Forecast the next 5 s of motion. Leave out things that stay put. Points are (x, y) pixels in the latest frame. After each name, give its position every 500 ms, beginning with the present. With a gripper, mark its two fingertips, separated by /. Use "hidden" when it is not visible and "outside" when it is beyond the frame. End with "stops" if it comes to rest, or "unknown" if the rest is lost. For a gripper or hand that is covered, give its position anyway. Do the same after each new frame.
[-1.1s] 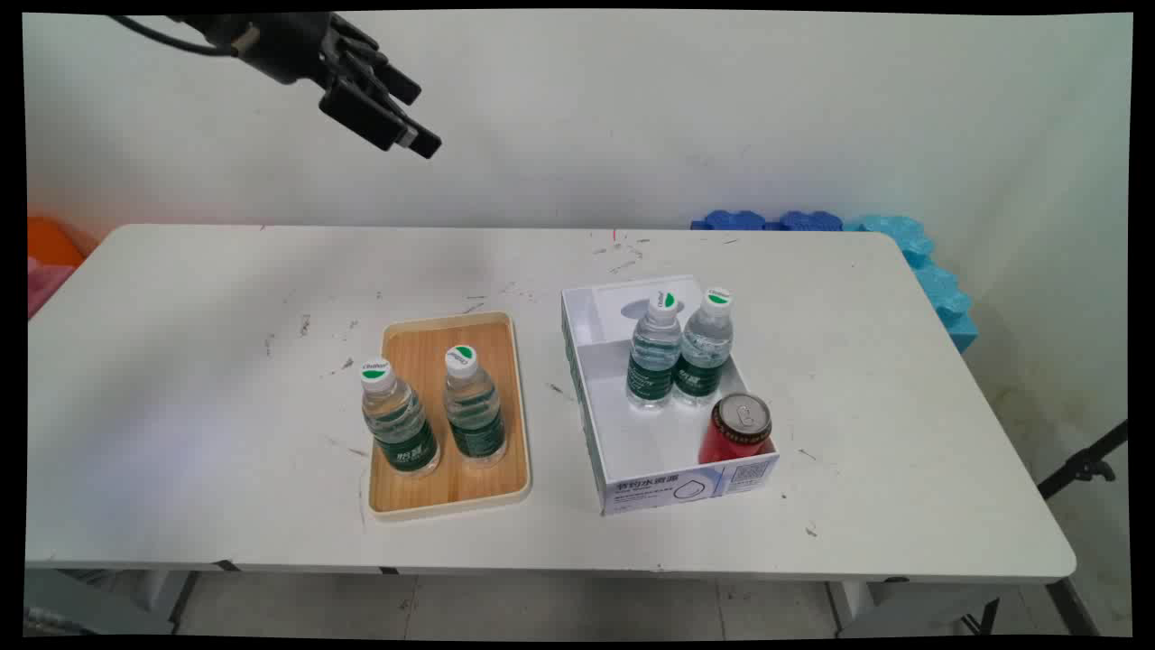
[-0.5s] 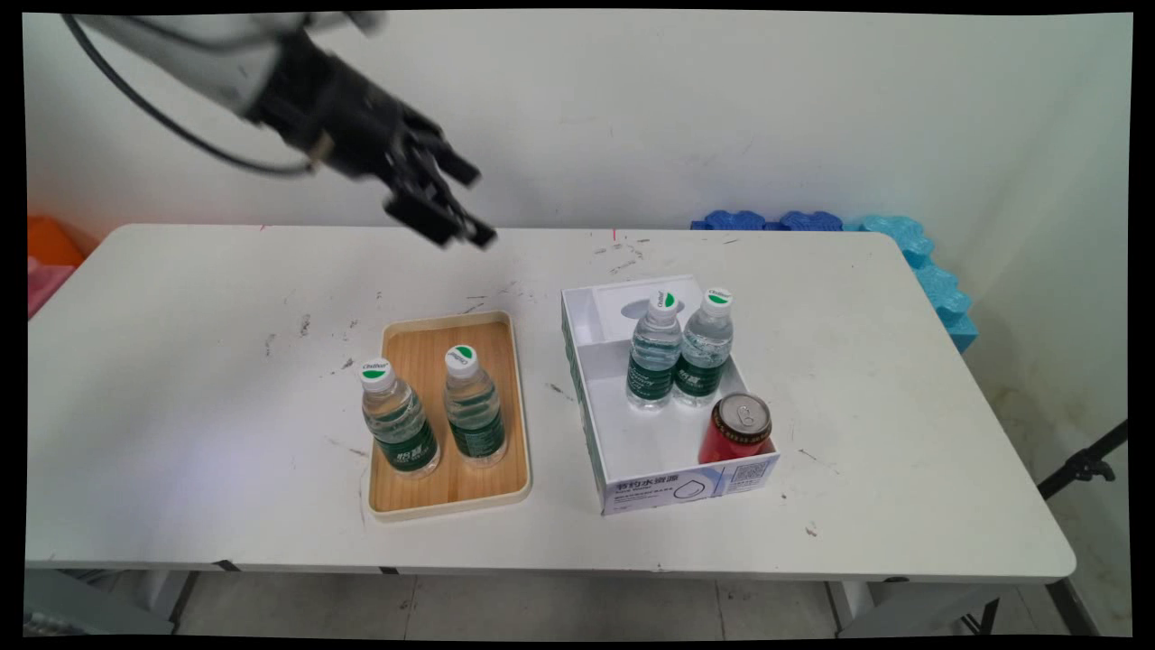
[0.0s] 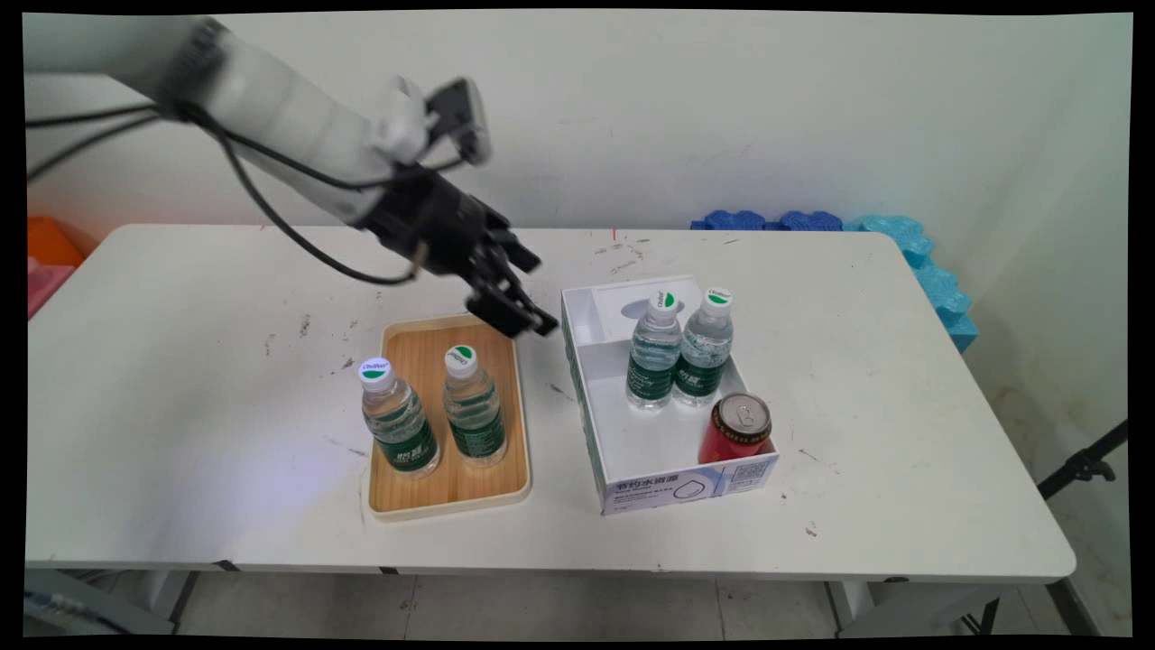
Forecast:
clear water bottle with green label: (655, 352) (655, 352) (655, 352) (655, 351) (653, 346) (652, 340) (619, 277) (555, 205) (486, 196) (466, 223) (464, 260)
black robot gripper: (550, 327)/(534, 264) (590, 347)/(575, 287) (629, 367)/(617, 311) (661, 381)/(650, 329) (663, 369)/(651, 320) (666, 358)/(651, 312) (632, 293)/(618, 247) (570, 221)/(557, 174) (499, 211)/(488, 164) (476, 237)/(466, 189) (471, 276)/(463, 225)

